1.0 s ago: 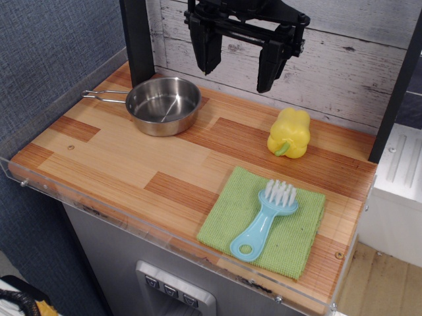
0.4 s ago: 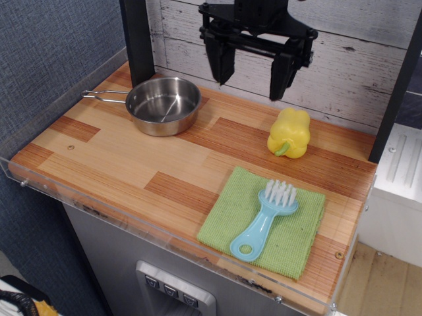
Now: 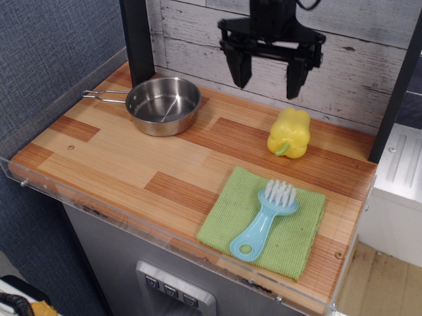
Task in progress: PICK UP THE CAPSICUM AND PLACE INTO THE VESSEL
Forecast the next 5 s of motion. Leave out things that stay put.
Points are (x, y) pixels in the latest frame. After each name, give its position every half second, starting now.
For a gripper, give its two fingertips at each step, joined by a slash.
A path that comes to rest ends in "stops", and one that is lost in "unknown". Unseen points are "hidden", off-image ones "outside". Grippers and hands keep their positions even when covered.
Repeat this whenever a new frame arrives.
yellow capsicum: (289, 133) (289, 133) (299, 134) (297, 133) (284, 76) (198, 68) (146, 86) (158, 94) (161, 98) (165, 104) (166, 105)
black robot gripper: (241, 88)/(291, 99) (267, 117)/(314, 129) (274, 138)/(320, 151) (274, 136)/(318, 150) (260, 80)/(306, 94) (176, 71)/(221, 85) (126, 90)/(168, 102) (138, 97)/(177, 109) (140, 101)/(181, 113) (137, 82)/(181, 93) (163, 54)/(211, 64)

